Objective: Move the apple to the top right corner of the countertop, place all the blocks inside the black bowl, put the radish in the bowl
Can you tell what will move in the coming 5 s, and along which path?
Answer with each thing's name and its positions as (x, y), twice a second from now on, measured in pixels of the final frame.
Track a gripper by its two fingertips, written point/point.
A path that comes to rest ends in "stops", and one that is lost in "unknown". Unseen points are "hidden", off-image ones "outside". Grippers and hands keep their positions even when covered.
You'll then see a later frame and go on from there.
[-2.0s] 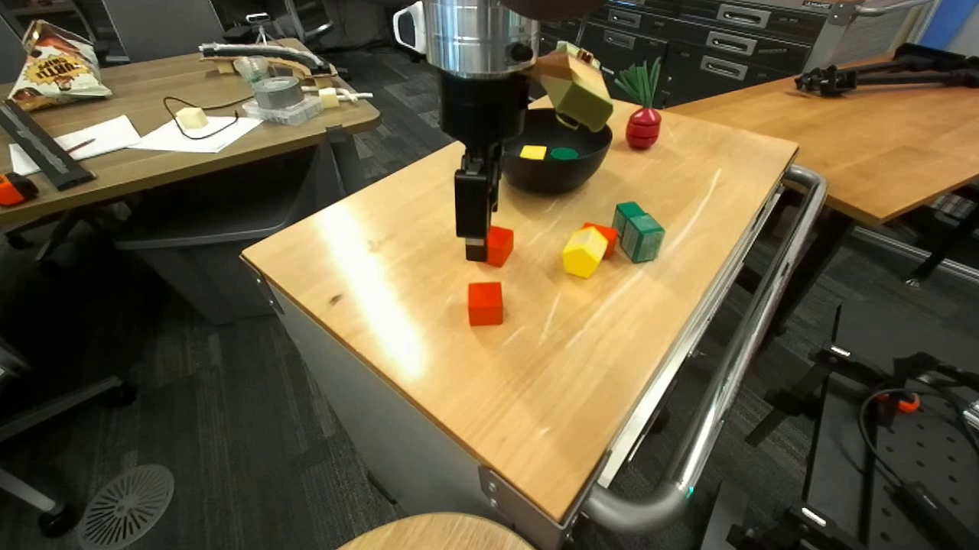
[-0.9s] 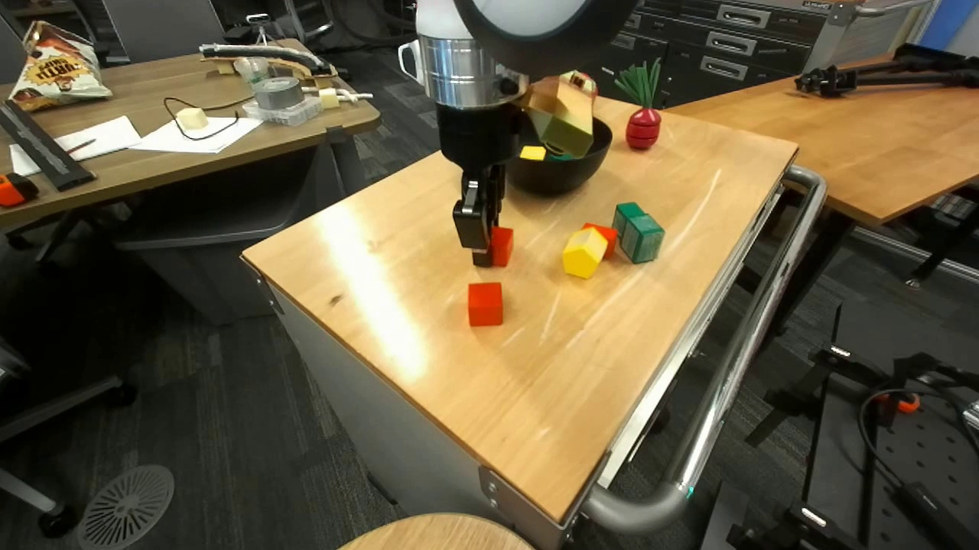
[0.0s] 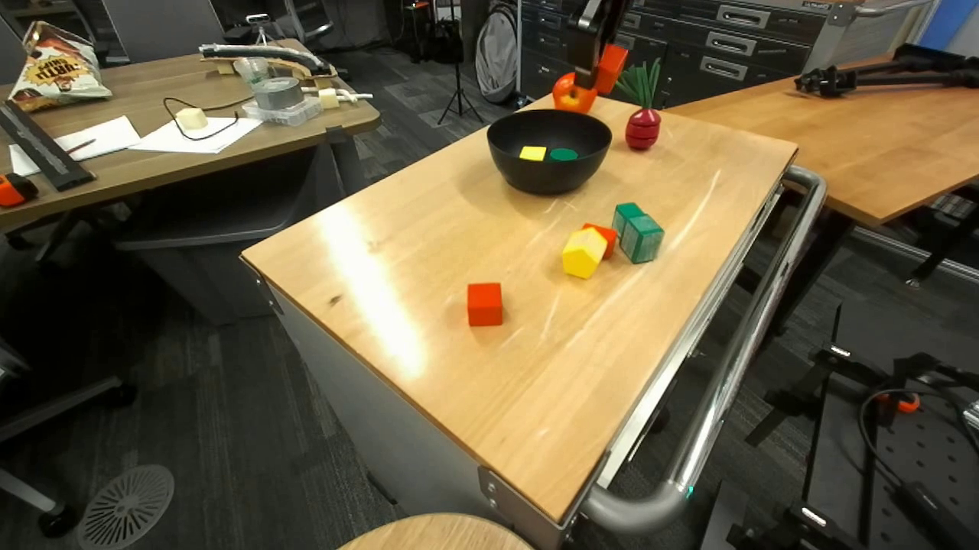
red cube: (606, 67) (564, 100) (547, 122) (532, 144) stops
red cube: (485, 304) (485, 304) (485, 304) (485, 304) (485, 304) (485, 304) (485, 304) (502, 258) (531, 182) (559, 106) (563, 110)
gripper: (596, 63)/(582, 86) (560, 93)/(544, 112) (527, 119)/(507, 152) (492, 106)/(490, 163) (455, 195)/(484, 260) (472, 229)/(503, 291) (471, 251)/(483, 310) (479, 266)/(483, 310) (481, 264)/(482, 288) (553, 99)/(549, 121) (610, 91)/(600, 109)

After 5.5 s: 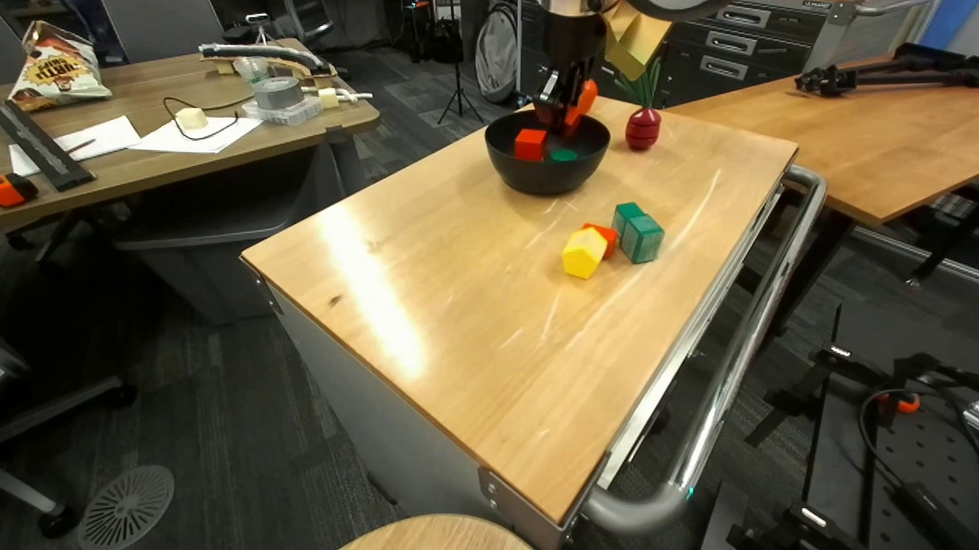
red cube: (564, 119) (548, 149) stops
yellow pentagonal block: (584, 252) (584, 252) (584, 252) (584, 252) (584, 252) (584, 251) (581, 248) (586, 174) (577, 116) (551, 112) (529, 111)
gripper: (568, 118)/(556, 135) (569, 110)/(548, 153) (625, 89)/(614, 149) (593, 158)/(593, 222) (597, 187)/(598, 249) (595, 222)/(596, 276) (589, 233)/(588, 264) (593, 186)/(589, 216) (616, 6)/(599, 39) (566, 36)/(551, 69) (542, 106)/(530, 135)

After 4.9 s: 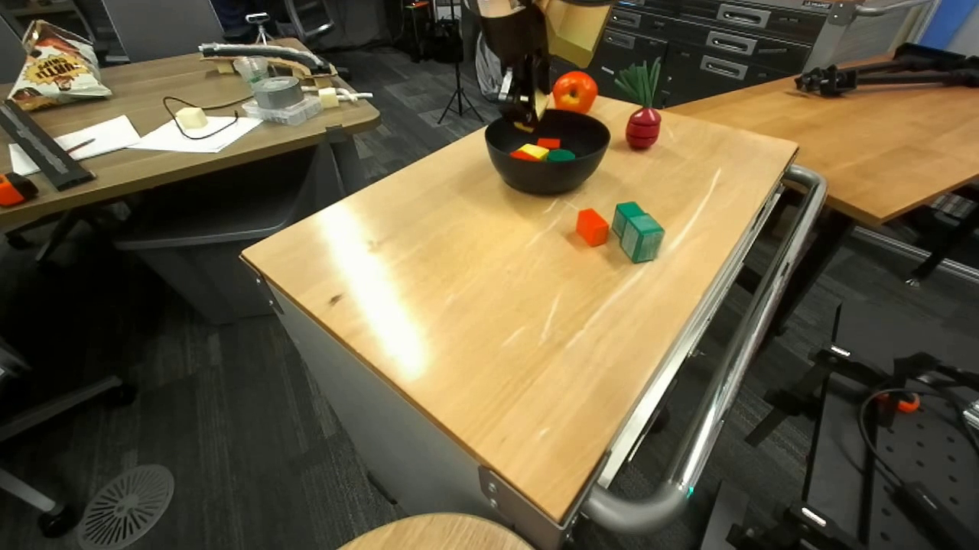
yellow pentagonal block: (529, 108) (528, 125) (528, 139) stops
green rectangular block: (629, 223) (629, 223) (629, 223) (629, 223) (629, 223) (629, 223) (629, 223) (629, 223) (629, 221) (630, 215) (636, 152)
green rectangular block: (642, 238) (642, 238) (642, 238) (642, 238) (642, 238) (642, 238) (646, 238) (656, 237) (664, 233) stops
gripper: (543, 98)/(531, 127) (536, 117)/(522, 158) (570, 48)/(561, 110) (604, 138)/(610, 195) (619, 153)/(626, 210) (632, 191)/(643, 247) (606, 198)/(624, 252) (604, 206)/(629, 257) (613, 205)/(643, 254) (621, 219)/(637, 245) (634, 154)/(644, 180)

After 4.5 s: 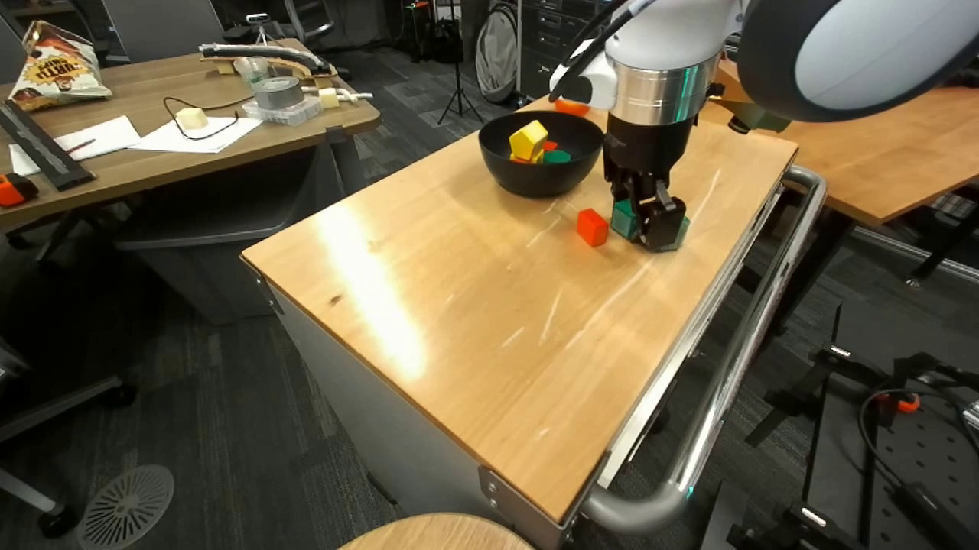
green rectangular block: (629, 218) (639, 161) (604, 18) hidden (502, 134) (511, 150) stops
gripper: (621, 219)/(638, 246) (632, 163)/(644, 188) (596, 17)/(598, 50) (527, 92)/(529, 117) (513, 127)/(515, 146) (517, 116)/(526, 156) (584, 102)/(601, 157) (612, 135)/(628, 193) (621, 150)/(640, 205) (632, 171)/(656, 219) (630, 185)/(659, 228)

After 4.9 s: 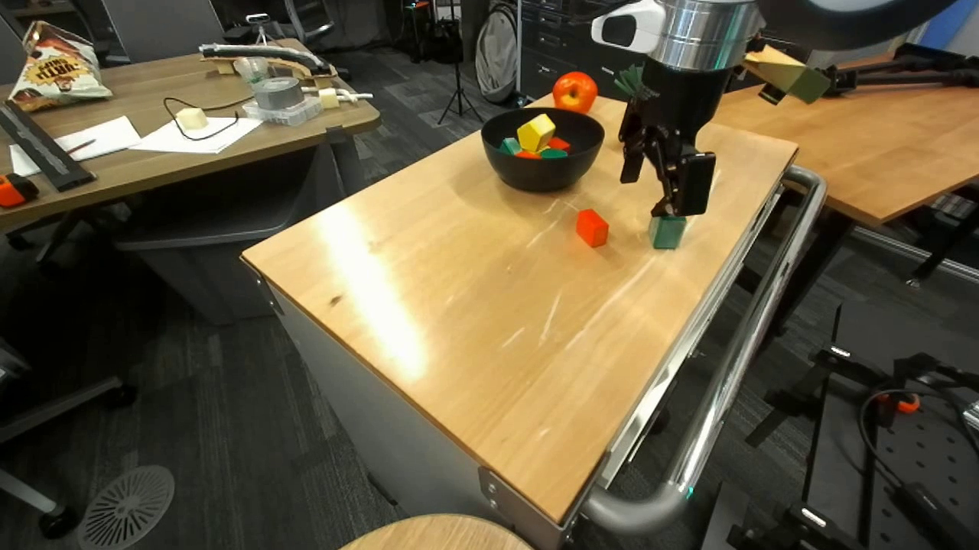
green rectangular block: (667, 226) (685, 223) (685, 223) (685, 223) (689, 226) (691, 226) (667, 167) (606, 106) (551, 119) (550, 123) (563, 135)
gripper: (629, 185)/(657, 228) (648, 169)/(680, 212) (669, 161)/(705, 205) (658, 173)/(699, 216) (669, 202)/(717, 243) (684, 229)/(705, 249) (658, 178)/(669, 199) (601, 57)/(602, 81) (545, 101)/(545, 122) (548, 106)/(547, 126) (558, 117)/(557, 149)

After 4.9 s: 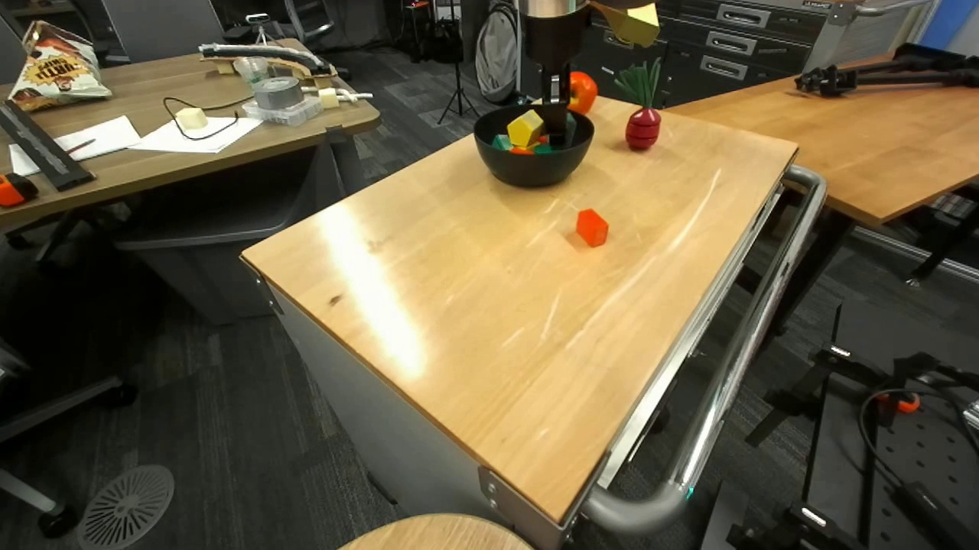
red-orange angular block: (592, 228) (592, 228) (592, 228) (592, 228) (592, 228) (591, 227) (588, 222) (589, 220) (588, 219) (578, 202) (578, 94)
gripper: (557, 119)/(557, 145) (543, 89)/(547, 137) (538, 111)/(565, 164) (540, 170)/(588, 222) (550, 192)/(598, 240) (557, 215)/(596, 251) (566, 217)/(596, 243) (568, 201)/(616, 242) (576, 212)/(605, 236) (571, 202)/(592, 221) (577, 92)/(589, 117)

